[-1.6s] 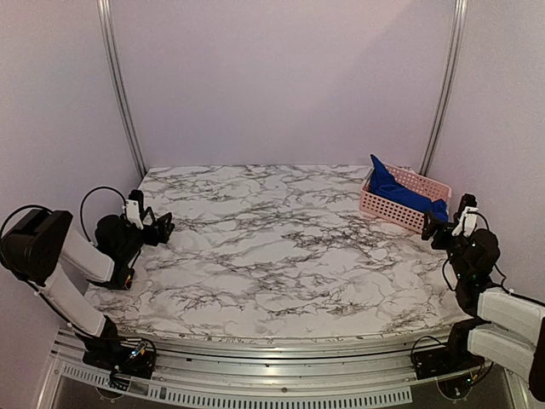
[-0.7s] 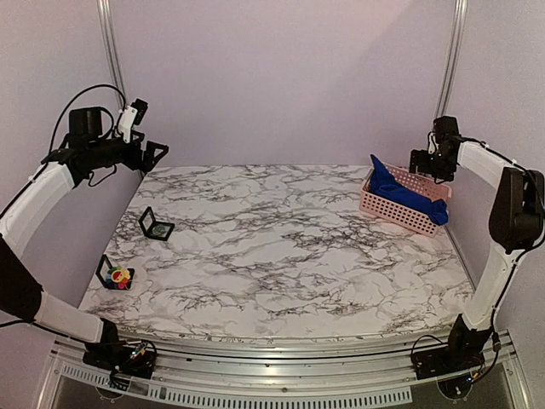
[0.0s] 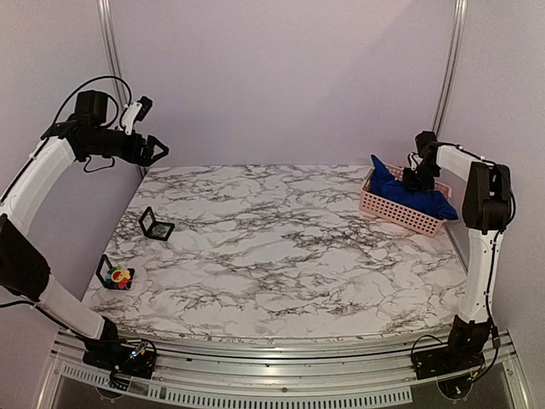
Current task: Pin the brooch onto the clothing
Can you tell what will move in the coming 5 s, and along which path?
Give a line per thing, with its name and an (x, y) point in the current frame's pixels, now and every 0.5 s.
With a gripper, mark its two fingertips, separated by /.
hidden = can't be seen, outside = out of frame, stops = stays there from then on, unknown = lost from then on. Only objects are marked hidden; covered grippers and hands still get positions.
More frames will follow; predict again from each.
blue printed T-shirt: (409, 194) (346, 175) (290, 170) (284, 238) (283, 238) (278, 231) (271, 211) (275, 211) (287, 225) (300, 240) (297, 241)
robot's left gripper: (147, 143)/(169, 152) (143, 144)/(164, 151) (139, 147)/(162, 157) (197, 196)/(210, 213) (228, 240)/(238, 263) (233, 246)/(233, 246) (181, 138)/(181, 138) (177, 159)/(177, 160) (219, 190)/(222, 193) (207, 161)/(225, 173) (193, 167)/(210, 184)
robot's right gripper: (409, 190)/(410, 190) (364, 34)/(366, 33) (302, 132)/(307, 133) (319, 179)/(339, 178) (280, 259)/(297, 242) (291, 245)/(291, 245) (313, 132)/(313, 132) (332, 163)/(333, 162) (338, 175)/(353, 180) (343, 217)/(374, 216) (332, 296)/(363, 288)

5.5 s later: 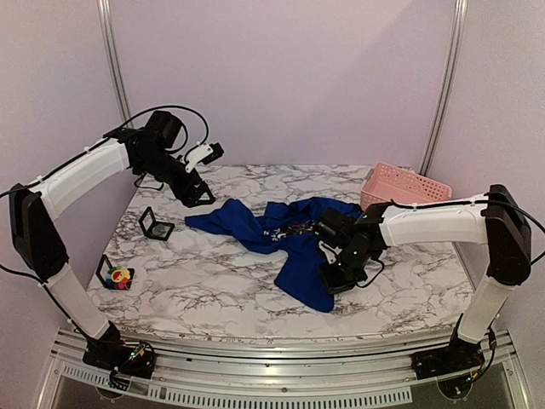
blue printed T-shirt: (291, 241) (285, 217) (297, 212) (307, 205) (294, 182) (283, 165) (288, 197) (274, 132) (265, 172) (259, 208) (258, 209)
robot's left gripper: (202, 184)/(214, 202) (228, 212)/(230, 234) (256, 215)/(254, 240) (278, 213)/(277, 228) (270, 190)/(270, 190) (212, 118)/(212, 118) (220, 132)/(220, 132) (221, 63)/(221, 63) (254, 138)/(254, 138) (260, 156)/(260, 156) (263, 162)/(263, 162)
robot's right gripper: (328, 294)/(329, 294) (334, 157)/(334, 157) (363, 133)/(363, 134) (365, 140)/(365, 140) (375, 107)/(376, 107) (388, 51)/(388, 51) (354, 76)/(354, 76) (385, 24)/(385, 24) (368, 110)/(368, 110) (333, 224)/(345, 223) (298, 251)/(315, 237)

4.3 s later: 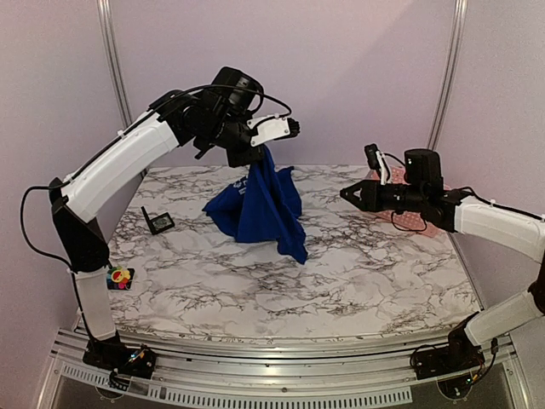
blue printed T-shirt: (260, 208) (258, 209) (257, 209) (256, 210) (259, 211) (264, 212) (271, 212) (278, 211) (286, 211) (285, 214) (276, 222)
robot's left gripper: (260, 148)/(260, 149) (263, 162)/(263, 162) (263, 162)/(263, 162) (262, 162)/(262, 162) (250, 166)/(253, 176) (248, 190)/(264, 204) (265, 254)/(280, 268) (280, 255)/(289, 273) (298, 248)/(306, 264) (291, 240)/(291, 240) (207, 192)/(207, 193)
robot's right gripper: (341, 192)/(347, 192) (306, 242)/(324, 232) (276, 243)/(296, 225) (286, 232)/(295, 226) (287, 223)/(287, 223) (314, 209)/(314, 209) (328, 192)/(328, 192) (330, 188)/(330, 188) (329, 184)/(329, 184) (335, 180)/(335, 180) (318, 185)/(318, 185)

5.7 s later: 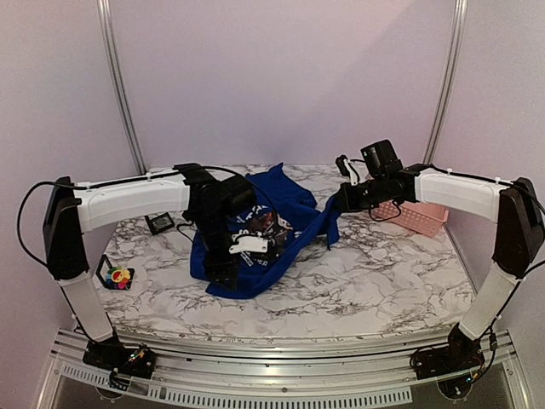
blue printed T-shirt: (261, 233) (261, 233) (261, 233) (262, 229) (261, 232) (258, 237) (256, 237) (258, 229) (265, 210) (271, 201) (288, 143)
robot's left gripper: (237, 269)/(234, 291) (209, 288)/(208, 306) (217, 285)/(216, 297) (212, 275)/(212, 275) (171, 244)/(172, 244) (164, 247)/(164, 247) (164, 247)/(164, 247) (156, 235)/(156, 236) (115, 109)/(115, 110) (151, 144)/(151, 144) (166, 57)/(166, 57)
robot's right gripper: (329, 205)/(330, 205) (330, 207)/(330, 207) (331, 208)/(331, 208) (337, 210)/(337, 210) (302, 297)/(317, 282) (319, 276)/(349, 268) (304, 281)/(310, 279) (344, 276)/(345, 275) (405, 120)/(406, 121) (381, 108)/(382, 108) (390, 24)/(391, 24)

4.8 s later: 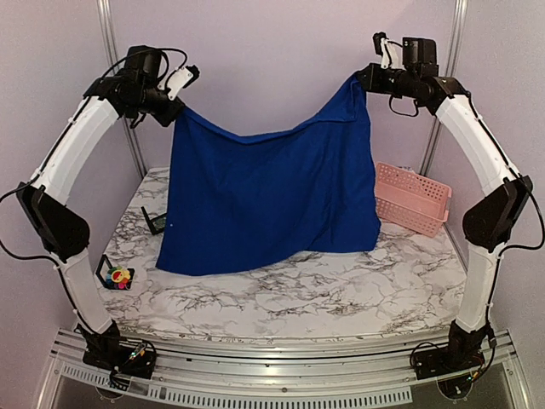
blue printed T-shirt: (272, 192) (306, 84) (281, 198) (275, 234) (274, 252) (276, 255) (276, 255) (276, 255) (276, 255) (279, 259) (282, 264)
pink plastic basket: (405, 199) (405, 199) (405, 199) (405, 199) (405, 199) (405, 199) (407, 197) (412, 192) stops
robot's left gripper: (176, 109)/(176, 109) (165, 60)/(165, 60) (173, 195)/(173, 195) (164, 251)/(164, 251) (154, 277)/(154, 277) (163, 244)/(165, 257) (184, 240)/(187, 246) (181, 252)/(185, 260) (203, 210)/(207, 216) (190, 241)/(194, 249) (195, 239)/(200, 248)
robot's right gripper: (360, 74)/(360, 75) (407, 2)/(407, 2) (351, 214)/(351, 214) (347, 311)/(348, 311) (357, 334)/(361, 334) (359, 253)/(370, 254) (370, 205)/(370, 206) (378, 175)/(378, 175) (352, 202)/(352, 202) (374, 220)/(374, 220) (372, 200)/(374, 201)

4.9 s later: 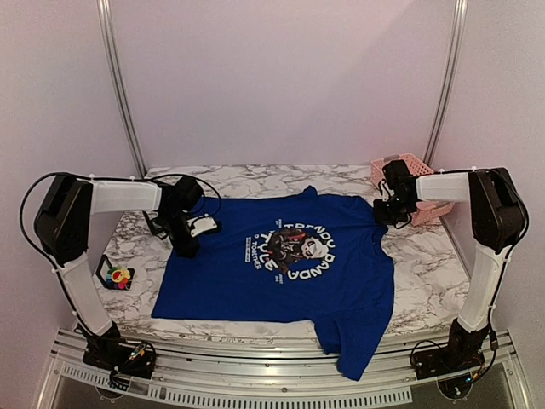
robot's left gripper: (189, 248)/(193, 257) (206, 208)/(211, 214) (203, 201)/(209, 207) (207, 198)/(215, 207) (223, 197)/(232, 208) (224, 200)/(233, 211) (222, 195)/(231, 206) (228, 197)/(237, 209) (267, 208)/(278, 223) (275, 224)/(279, 228) (280, 196)/(280, 196)
robot's right gripper: (379, 220)/(381, 220) (352, 194)/(352, 194) (347, 192)/(347, 192) (333, 180)/(340, 181) (315, 185)/(326, 187) (317, 187)/(318, 187) (290, 220)/(292, 220) (286, 243)/(298, 239) (316, 200)/(331, 200) (332, 218)/(344, 218) (352, 229)/(364, 231)

